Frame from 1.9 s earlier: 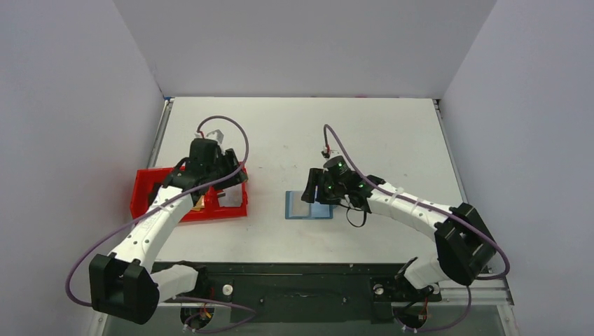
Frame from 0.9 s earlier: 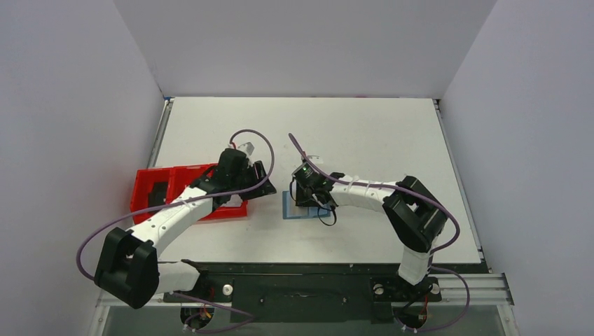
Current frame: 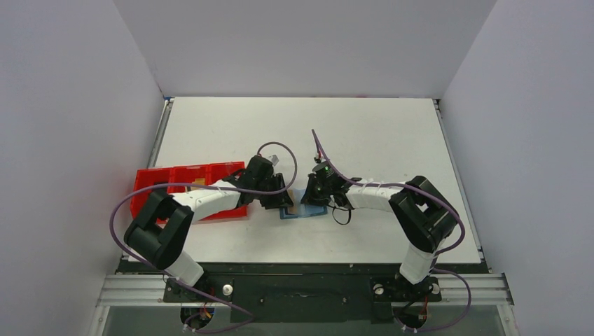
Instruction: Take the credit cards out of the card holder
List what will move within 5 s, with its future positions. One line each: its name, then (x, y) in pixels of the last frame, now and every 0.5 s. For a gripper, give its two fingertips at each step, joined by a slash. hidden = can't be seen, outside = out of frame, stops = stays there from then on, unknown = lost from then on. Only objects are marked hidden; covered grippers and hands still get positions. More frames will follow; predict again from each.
robot's left gripper: (287, 205)/(292, 204) (294, 194)/(298, 193) (294, 202)/(297, 202) (296, 202)/(296, 202) (296, 202)/(296, 202) (303, 196)/(305, 196) (312, 198)/(319, 197) (313, 199)/(324, 197) (306, 187)/(318, 185) (274, 187)/(285, 184) (273, 194)/(283, 192)
robot's right gripper: (301, 202)/(301, 202) (301, 202)/(301, 202) (301, 202)/(301, 202) (302, 201)/(307, 202) (315, 188)/(321, 189) (323, 192)/(329, 194) (330, 194)/(336, 195) (333, 193)/(339, 195) (330, 192)/(336, 193) (307, 194)/(313, 195) (302, 199)/(305, 200)

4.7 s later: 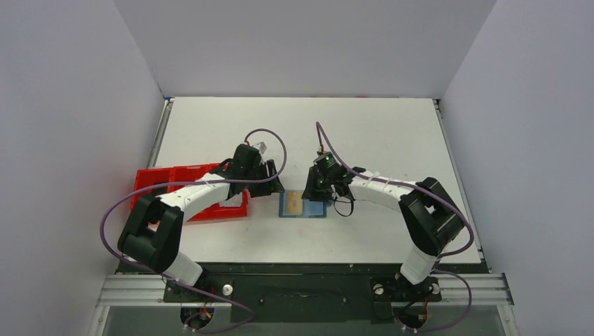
robot's left gripper: (272, 192)/(283, 190) (278, 197)/(284, 195) (286, 204)/(289, 203) stops

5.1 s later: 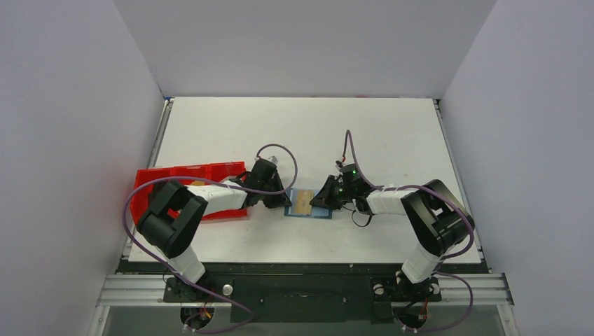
gold credit card: (303, 202) (303, 202) (303, 202) (307, 201) (313, 200) (317, 199) (319, 195) (312, 182) (298, 174) (291, 174) (271, 179)
robot's left gripper: (290, 203)/(290, 203) (290, 204)/(290, 204) (290, 204)/(290, 204) (290, 204)/(290, 204) (289, 204)/(289, 204) (289, 203)/(289, 203) (286, 199)/(286, 199) (280, 176)/(287, 173) (288, 179)/(293, 175) (293, 174)/(293, 174) (274, 176)/(274, 176)
robot's right gripper: (311, 203)/(311, 203) (310, 202)/(312, 203) (308, 201)/(310, 202) (309, 200)/(309, 200) (318, 198)/(318, 198) (322, 198)/(322, 198) (322, 191)/(322, 191) (317, 182)/(317, 182) (301, 172)/(301, 172) (296, 174)/(297, 175) (305, 174)/(313, 178)

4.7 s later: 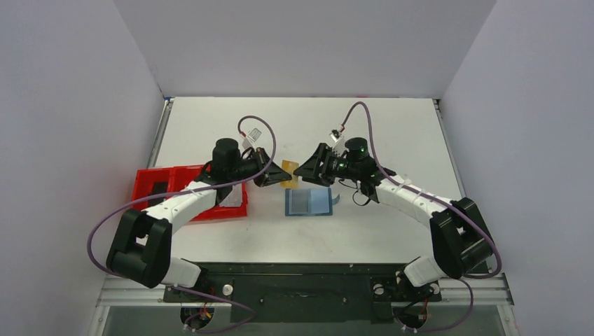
gold credit card: (290, 174) (254, 183) (218, 192) (195, 197) (193, 198) (194, 197) (194, 197) hidden hidden (195, 191) (195, 191)
robot's left gripper: (291, 176)/(291, 176) (241, 172)/(241, 172) (194, 182)/(194, 182) (189, 192)/(189, 192) (184, 194)/(192, 192) (186, 184)/(197, 182) (231, 182)/(241, 179) (266, 192)/(274, 188) (270, 199)/(278, 195) (275, 203)/(283, 199) (282, 204)/(288, 201)
robot's right gripper: (295, 173)/(301, 177) (310, 177)/(318, 181) (308, 183)/(317, 186) (309, 186)/(318, 189) (311, 187)/(320, 189) (309, 190)/(318, 192) (302, 195)/(312, 196) (298, 203)/(308, 204) (298, 201)/(306, 202) (297, 201)/(297, 201) (297, 201)/(297, 201)

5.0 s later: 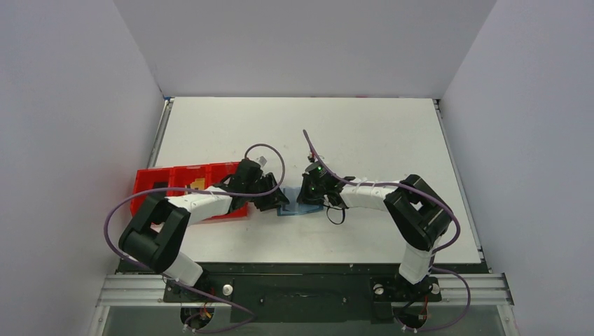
blue card holder: (300, 201) (300, 201) (297, 201) (289, 211) (289, 211) (289, 211) (289, 211) (291, 211) (292, 211) stops
black credit card: hidden (288, 201) (286, 201) (280, 213) (280, 213) (279, 213) (280, 212) (282, 211) (283, 211) stops
robot's left gripper: (282, 204)/(288, 201) (289, 205)/(291, 204) (291, 202)/(291, 202) (294, 210)/(294, 210) (301, 205)/(308, 203) (298, 197)/(307, 195) (272, 203)/(277, 201) (271, 212)/(271, 212) (273, 211)/(273, 211) stops
robot's right gripper: (297, 201)/(297, 201) (298, 201)/(298, 201) (298, 204)/(303, 204) (301, 199)/(307, 200) (313, 199)/(319, 200) (315, 199)/(321, 200) (295, 200)/(301, 201) (286, 206)/(291, 207) (285, 208)/(289, 209) (289, 206)/(292, 207) (293, 205)/(294, 206)

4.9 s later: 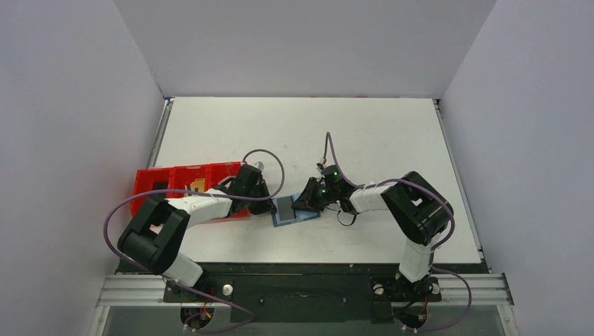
black credit card: (286, 209) (287, 208) (288, 207) (288, 207) (288, 207) (292, 205) (298, 204) (304, 201) (306, 200) (304, 195) (300, 186)
robot's left gripper: (276, 209)/(276, 209) (276, 209)/(276, 209) (276, 209)/(276, 209) (276, 209)/(276, 209) (276, 209)/(276, 209) (276, 209)/(276, 209) (276, 209)/(276, 209) (276, 209)/(276, 209) (276, 197)/(277, 197) (271, 181)/(279, 178) (278, 175)/(284, 171)
robot's right gripper: (293, 206)/(294, 206) (296, 204)/(296, 204) (295, 203)/(297, 204) (294, 204)/(296, 205) (293, 205)/(294, 205) (299, 203)/(299, 203) (306, 201)/(306, 201) (311, 198)/(311, 198) (312, 198)/(312, 198) (311, 194)/(311, 194) (307, 184)/(307, 184)

